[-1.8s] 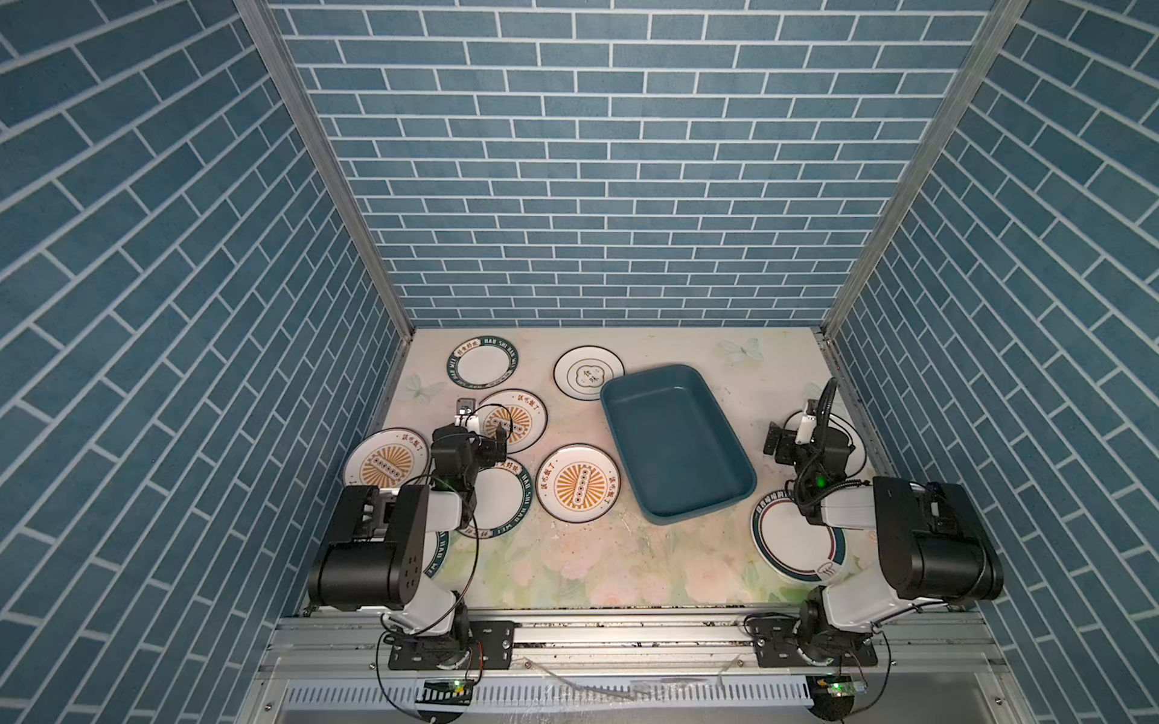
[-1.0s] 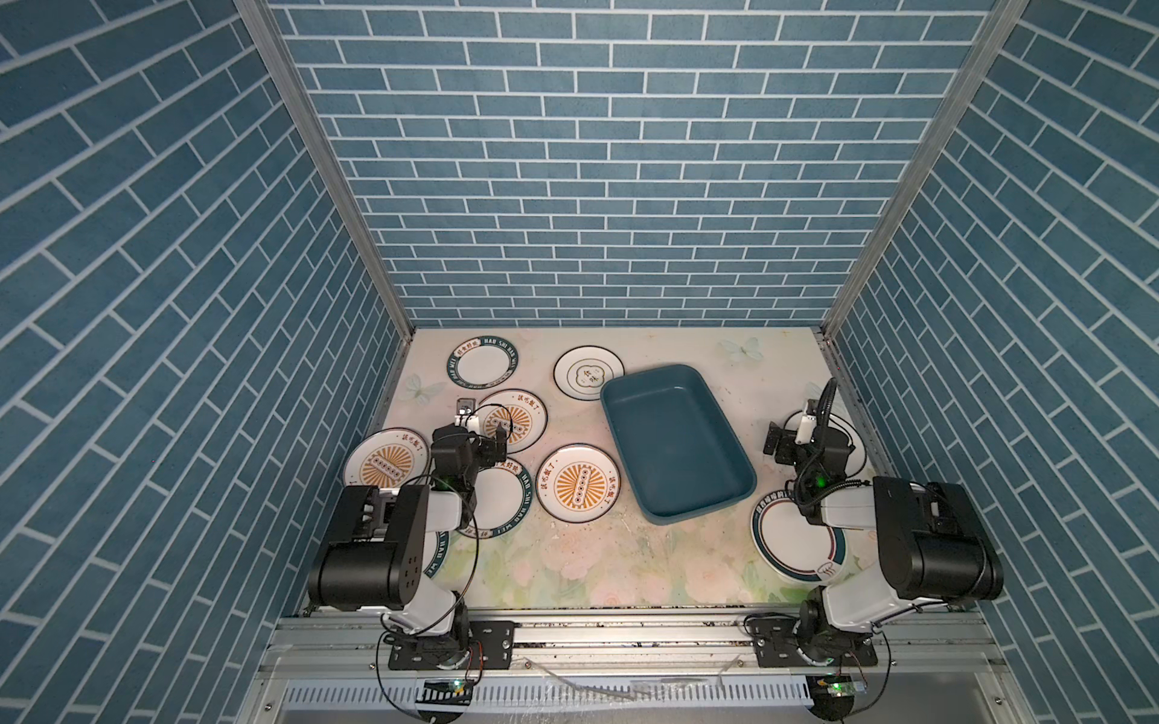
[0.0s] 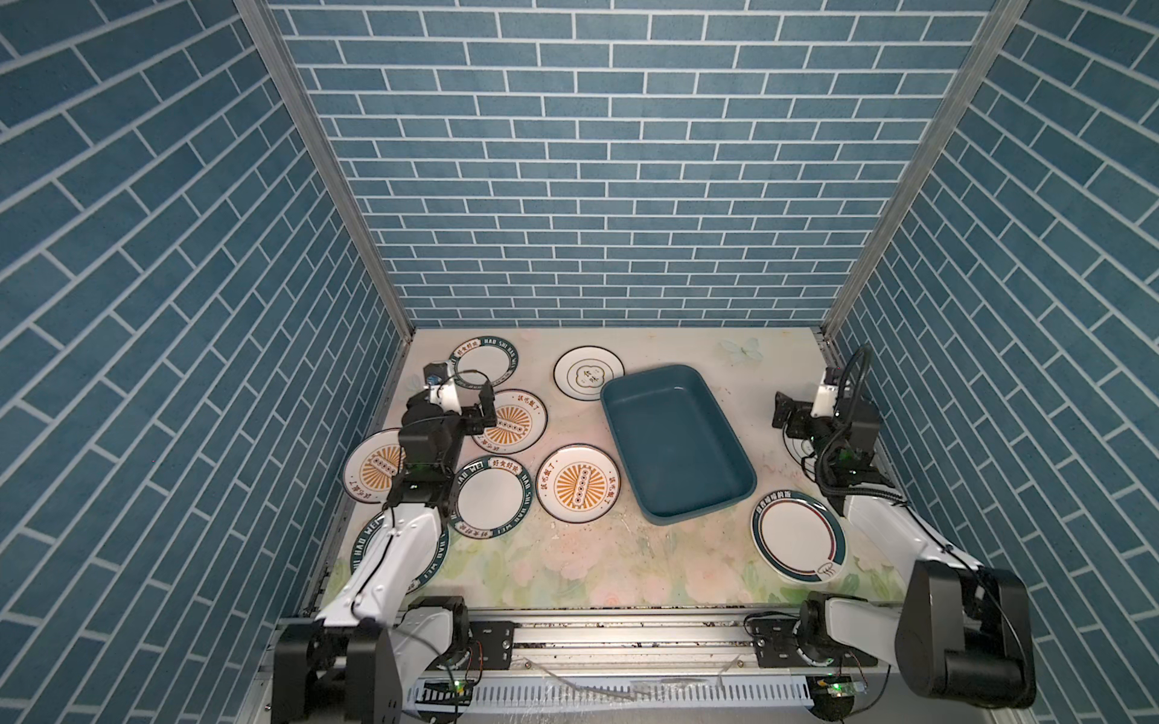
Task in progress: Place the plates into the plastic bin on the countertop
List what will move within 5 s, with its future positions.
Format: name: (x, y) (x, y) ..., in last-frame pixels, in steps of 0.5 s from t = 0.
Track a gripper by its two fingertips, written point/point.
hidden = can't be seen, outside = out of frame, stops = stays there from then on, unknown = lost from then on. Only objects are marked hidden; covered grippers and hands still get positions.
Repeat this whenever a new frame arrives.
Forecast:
white plate with green lettered rim: (489, 496) (489, 496) (489, 496) (489, 496) (489, 496) (489, 496) (489, 496) (489, 496) (490, 487) (488, 489) (481, 472)
robot's left gripper: (439, 386)/(488, 384) (539, 427)/(572, 421) (586, 481)/(617, 471) (537, 489)/(575, 470) (470, 508)/(505, 474) (478, 530)/(499, 490) (479, 549)/(497, 507) (483, 541)/(494, 509) (482, 528)/(484, 520) (477, 526)/(478, 524) (467, 515)/(468, 513)
robot's right gripper: (778, 393)/(823, 398) (712, 427)/(736, 439) (646, 462)/(669, 473) (657, 439)/(684, 446) (632, 423)/(664, 425) (618, 420)/(648, 421) (617, 418)/(645, 420) (621, 413)/(649, 417) stops

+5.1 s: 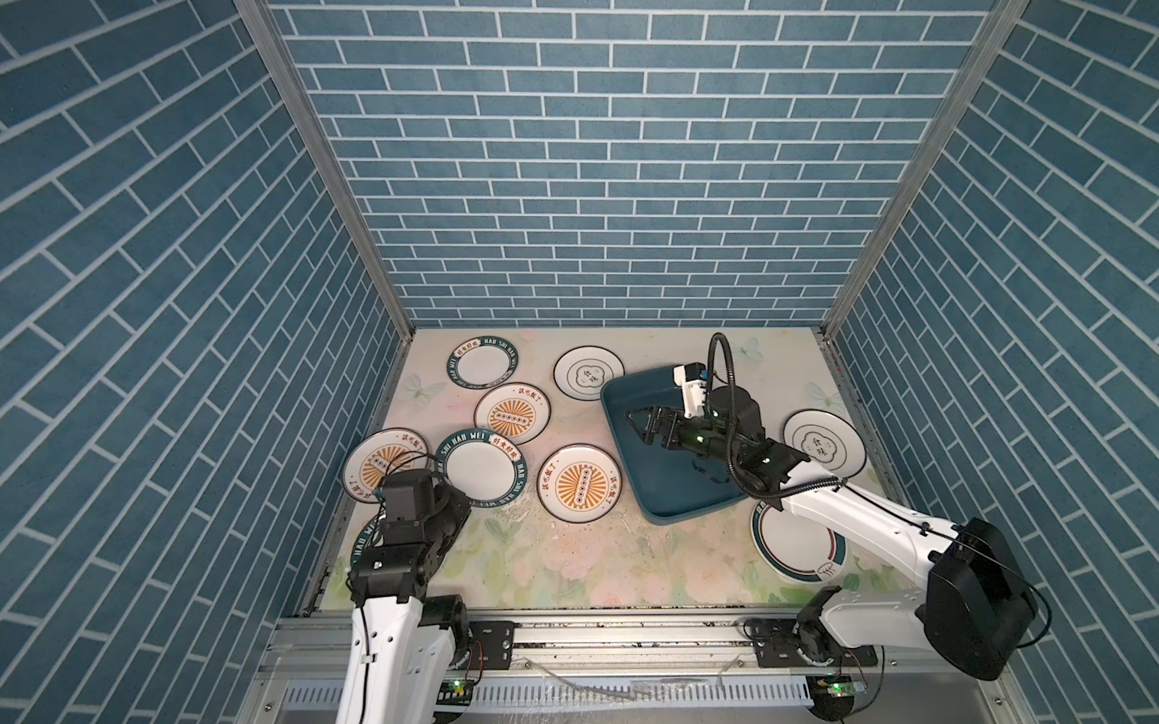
white plate with green lettered rim: (480, 467) (518, 416) (616, 400) (636, 396) (642, 398) (649, 400) (663, 413) (666, 430) (667, 438) stops
robot's left gripper: (463, 500)/(465, 498) (493, 444)/(495, 442) (580, 419)/(581, 418) (598, 414)/(599, 413) (604, 415)/(605, 414) (606, 416)/(615, 407) (594, 418)/(622, 401) (576, 426)/(608, 411) (569, 433)/(602, 417) stops
robot's right gripper: (628, 411)/(655, 415) (644, 407)/(670, 413) (658, 417)/(677, 426) (666, 417)/(674, 423) (675, 417)/(677, 419) (682, 417)/(682, 417) (700, 431)/(700, 431) (701, 448)/(701, 448) stops

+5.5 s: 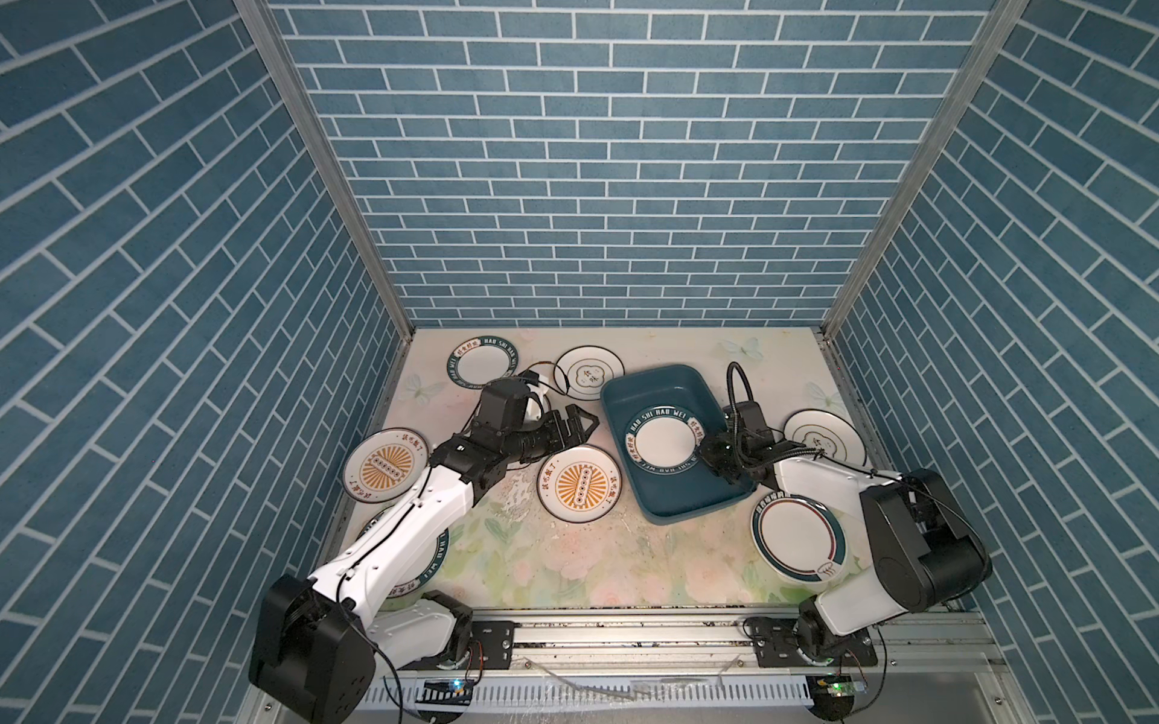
white plate with black emblem: (822, 443) (822, 443) (822, 443) (822, 443) (822, 443) (822, 443) (822, 443) (822, 443) (822, 441) (793, 429) (744, 416)
robot's left gripper: (563, 435)/(598, 421) (563, 435)/(598, 421) (563, 434)/(597, 420) (628, 451)/(662, 446) (693, 462)/(727, 468) (694, 455)/(729, 464) (690, 449)/(726, 458) (677, 445)/(714, 453) (663, 439)/(702, 447) (640, 433)/(681, 441) (613, 435)/(655, 442)
robot's right gripper: (696, 450)/(698, 453) (694, 450)/(703, 460) (697, 420)/(714, 437) (761, 410)/(787, 435) (834, 443)/(852, 478) (855, 464)/(864, 495) (848, 464)/(851, 485) (846, 471)/(846, 475) (843, 472)/(843, 473) (843, 435)/(843, 436) (788, 423)/(788, 423)

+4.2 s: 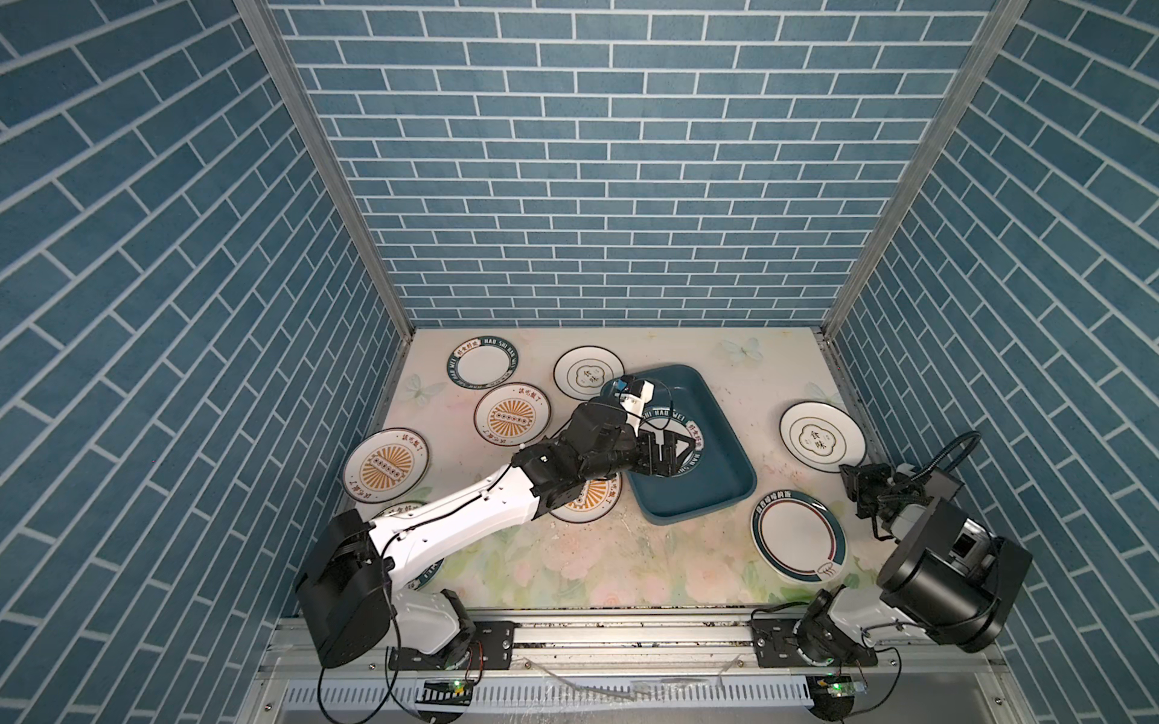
white plate with black emblem: (822, 436) (774, 424) (725, 412) (699, 416) (678, 425) (661, 433) stops
robot's left gripper: (654, 436)/(694, 443) (629, 434)/(671, 442) (609, 436)/(651, 442) (607, 436)/(649, 441) (601, 442)/(643, 447) (600, 442)/(643, 447) (599, 442)/(642, 447) (600, 443)/(643, 448) (634, 452)/(676, 463) (687, 478)/(727, 503) (694, 475)/(732, 504)
robot's right gripper: (845, 464)/(845, 465) (824, 422)/(825, 423) (761, 426)/(762, 426) (715, 441)/(716, 442) (702, 433)/(703, 434) (693, 439)/(693, 439) (692, 434)/(703, 444) (700, 422)/(718, 435) (760, 428)/(786, 448) (816, 481)/(841, 513) (831, 536)/(852, 578)

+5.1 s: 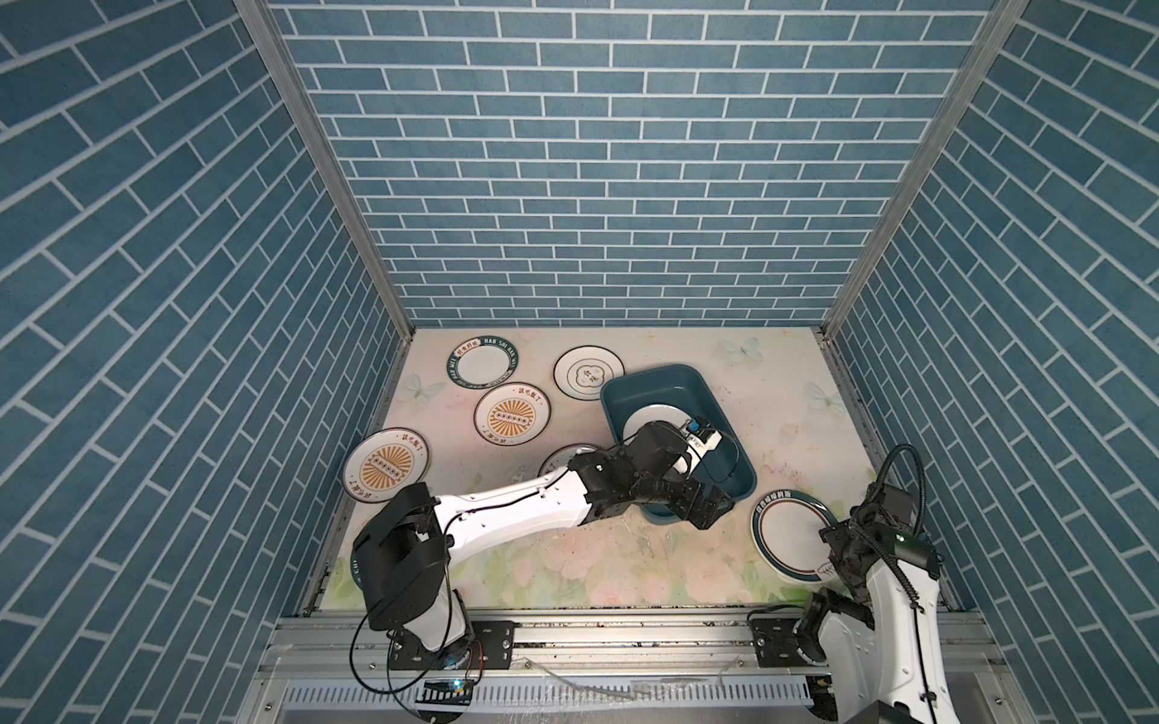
white plate with green and red rim: (799, 536) (793, 528) (793, 512) (798, 492) (801, 489) (808, 470) (811, 439) (778, 399) (716, 400) (670, 414) (662, 426)
robot's left gripper: (695, 476)/(733, 505) (697, 477)/(735, 506) (693, 472)/(732, 500) (690, 468)/(730, 495) (686, 459)/(728, 486) (671, 456)/(714, 481) (661, 452)/(704, 474) (627, 440)/(672, 454) (565, 435)/(612, 437) (534, 450)/(581, 446) (531, 452)/(578, 447)
robot's right gripper: (835, 540)/(855, 582) (824, 537)/(839, 575) (820, 537)/(822, 546) (820, 523)/(820, 526) (828, 514)/(828, 516) (845, 490)/(845, 492) (843, 462)/(843, 464) (812, 419)/(812, 420) (745, 406)/(745, 407) (705, 422)/(706, 423) (696, 432)/(696, 433)

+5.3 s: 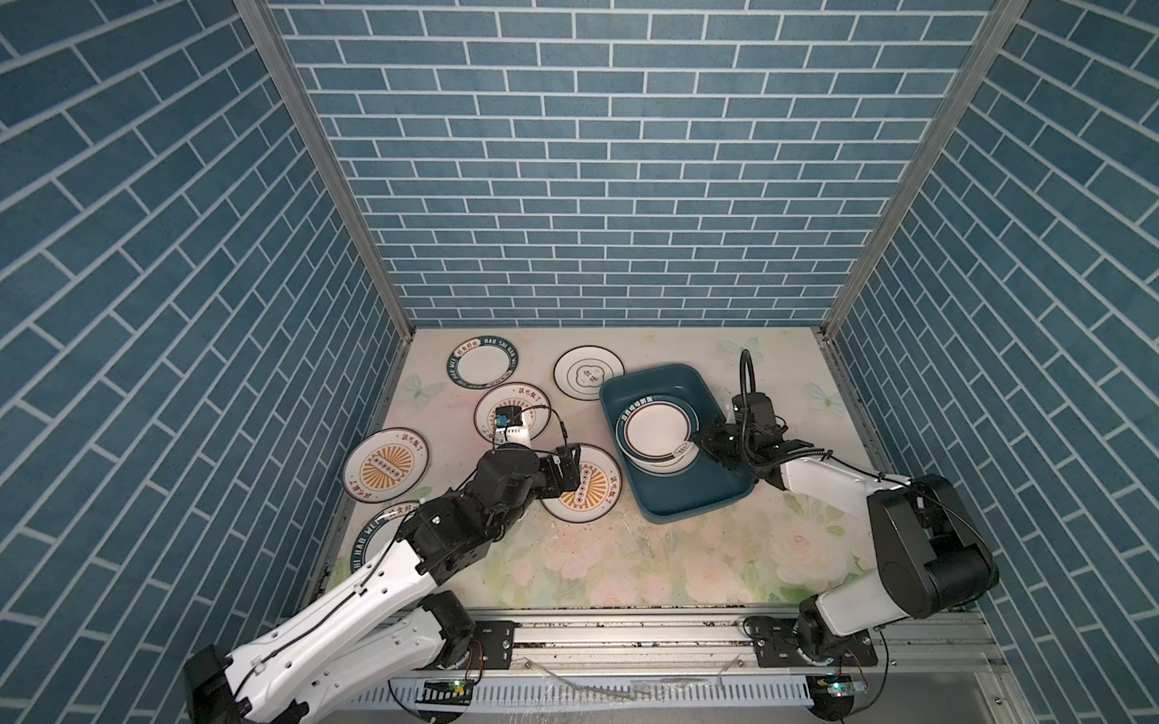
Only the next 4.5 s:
robot's left gripper: (531, 452)/(579, 447) (533, 453)/(580, 448) (531, 457)/(578, 450) (516, 502)/(557, 484) (528, 520)/(562, 499) (543, 511)/(565, 494) (544, 507)/(551, 501) (546, 501)/(547, 499) (543, 494)/(545, 492) (533, 473)/(534, 472)
robot's right gripper: (692, 435)/(692, 435) (692, 438)/(697, 443) (693, 432)/(704, 443) (674, 405)/(702, 420) (643, 414)/(673, 420) (647, 411)/(678, 416) (653, 412)/(686, 419) (657, 410)/(690, 417) (659, 410)/(692, 417) (644, 420)/(674, 425)

